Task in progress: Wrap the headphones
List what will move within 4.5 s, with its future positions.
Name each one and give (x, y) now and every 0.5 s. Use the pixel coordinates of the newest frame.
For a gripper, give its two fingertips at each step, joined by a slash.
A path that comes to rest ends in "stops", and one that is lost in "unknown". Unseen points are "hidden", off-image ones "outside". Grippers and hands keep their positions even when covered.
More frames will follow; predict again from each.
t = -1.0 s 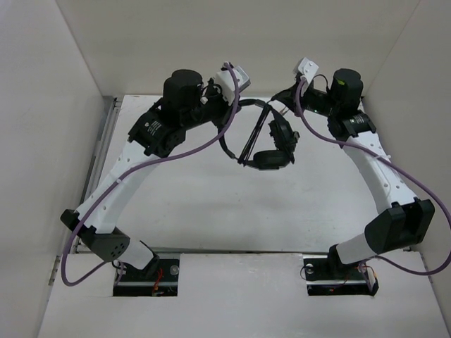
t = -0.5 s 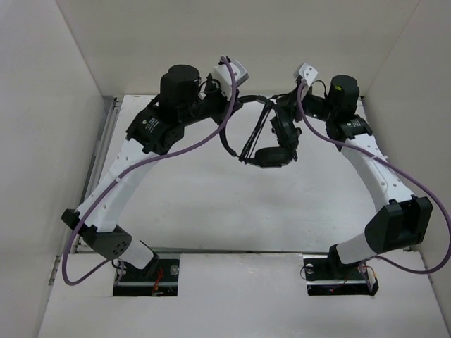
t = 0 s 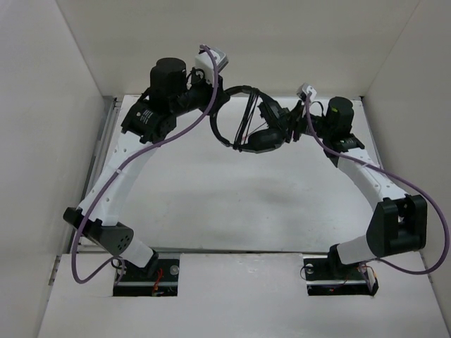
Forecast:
black wired headphones: (250, 120) (251, 125) (244, 141) (237, 159) (235, 160) (235, 148) stops
robot's left gripper: (226, 94)/(229, 96) (228, 103)/(231, 104) (221, 118)/(223, 120) (212, 149)/(215, 150) (210, 149)/(213, 150) (214, 135)/(216, 136) (210, 132)/(218, 135) (198, 122)/(221, 129) (116, 112)/(150, 117) (94, 152)/(128, 153)
robot's right gripper: (267, 130)/(270, 124) (266, 139)/(270, 132) (274, 132)/(280, 125) (291, 124)/(299, 117) (296, 123)/(305, 116) (298, 125)/(307, 119) (302, 124)/(311, 118) (303, 126)/(312, 119) (326, 129)/(349, 123) (350, 147)/(376, 148)

